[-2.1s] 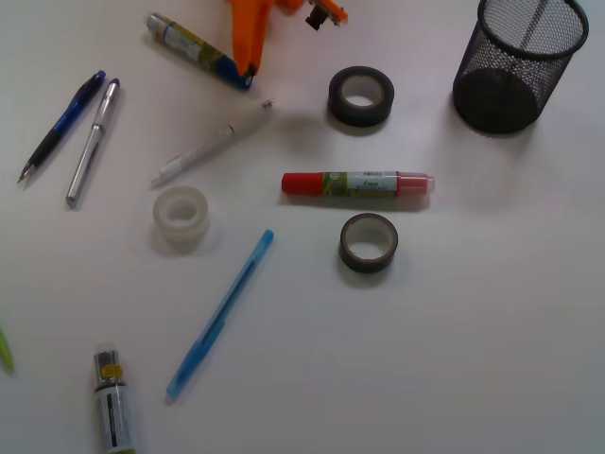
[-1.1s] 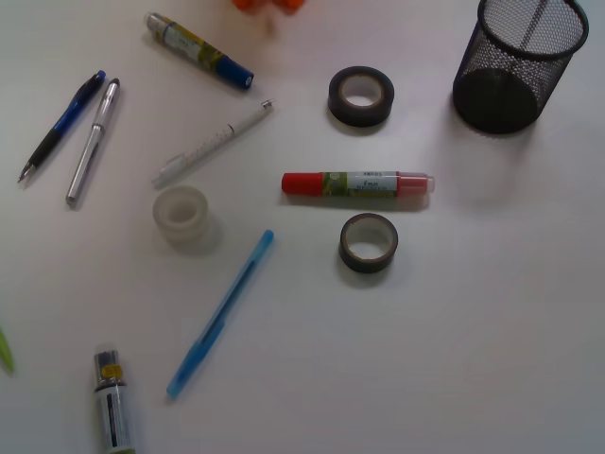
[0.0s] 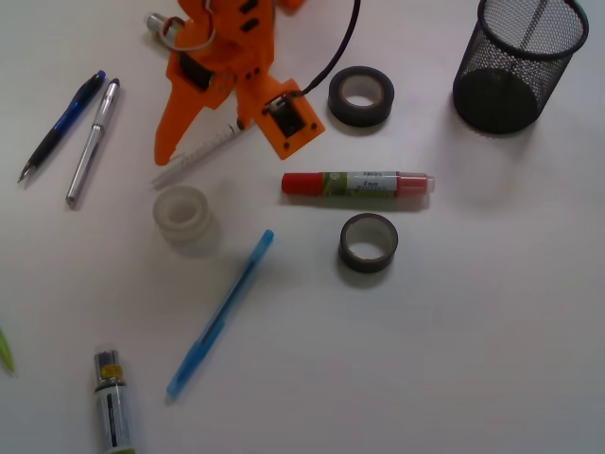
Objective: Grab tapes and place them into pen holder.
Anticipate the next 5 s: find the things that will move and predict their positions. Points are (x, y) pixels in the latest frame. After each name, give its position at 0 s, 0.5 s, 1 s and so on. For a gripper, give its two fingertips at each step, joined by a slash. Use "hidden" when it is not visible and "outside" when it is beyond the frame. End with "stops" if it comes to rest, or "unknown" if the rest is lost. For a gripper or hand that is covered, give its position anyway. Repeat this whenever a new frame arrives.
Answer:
clear tape roll: (181, 214) (181, 214) (181, 214) (181, 214) hidden hidden hidden (530, 8) (496, 75) (488, 92) (488, 92)
orange gripper: (161, 165)/(241, 127) (177, 189)/(252, 145) (188, 204)/(260, 157) (188, 204)/(261, 158) outside outside outside (526, 8)/(531, 0) (523, 21)/(549, 0) (344, 41)/(407, 14) (293, 82)/(366, 62)

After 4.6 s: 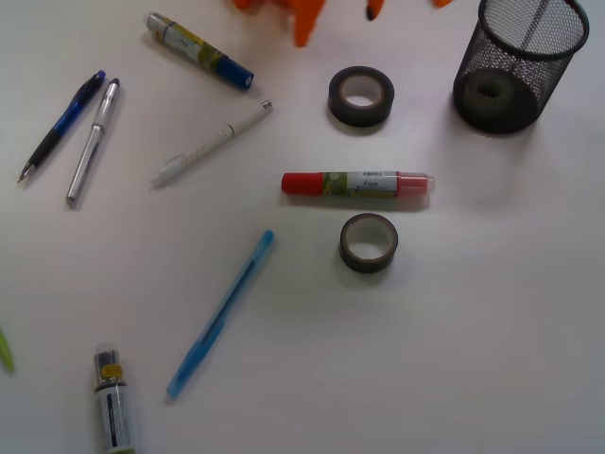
thick black tape roll: (361, 96) (361, 96) (361, 96) (367, 95) (388, 78) (413, 13) hidden hidden (546, 16) (516, 60) (503, 52)
orange gripper: (300, 45)/(371, 18) (291, 92)/(365, 73) (308, 114)/(368, 90) (342, 126)/(373, 103) (371, 102)/(383, 84) (413, 25)/(416, 14) outside outside (558, 21)/(555, 2) (522, 55)/(532, 26) (445, 97)/(472, 71)

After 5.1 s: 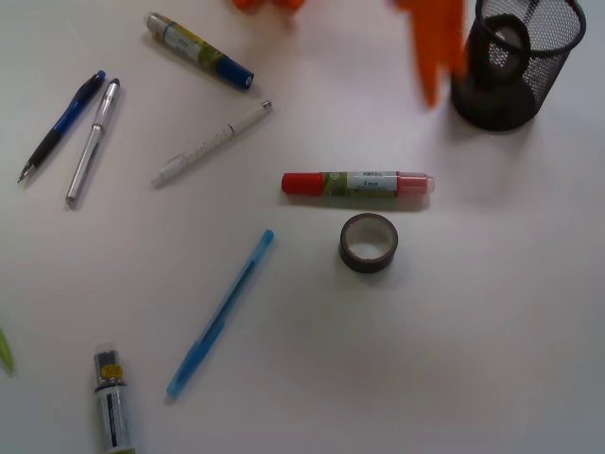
thin dark brown tape roll: (369, 243) (369, 243) (369, 243) (387, 210) (405, 177) (504, 44) (529, 6) (532, 38) (520, 89) stops
red marker: (357, 184) (357, 184) (357, 184) (346, 165) (334, 145) (346, 147) stops
orange gripper: (430, 105)/(459, 80) (345, 240)/(380, 199) (322, 276)/(355, 231) (356, 240)/(376, 207) (390, 203)/(397, 183) (496, 69)/(497, 50) (517, 23)/(522, 8) (518, 38)/(535, 12) (479, 76)/(510, 31) (369, 91)/(391, 49) (303, 112)/(312, 91)

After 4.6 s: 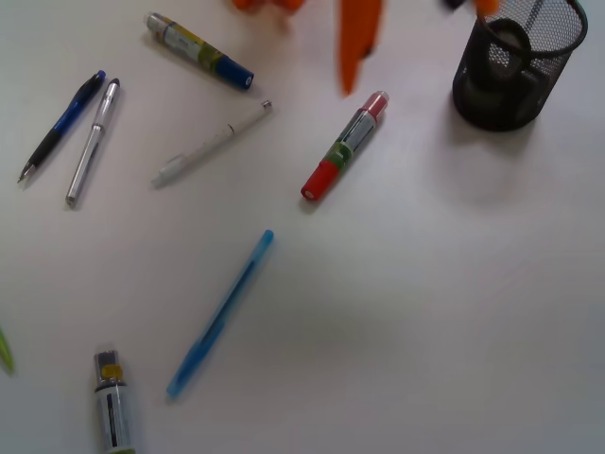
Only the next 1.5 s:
orange gripper: (347, 94)/(368, 53) (293, 117)/(298, 100) (273, 106)/(275, 96) (262, 86)/(263, 80)

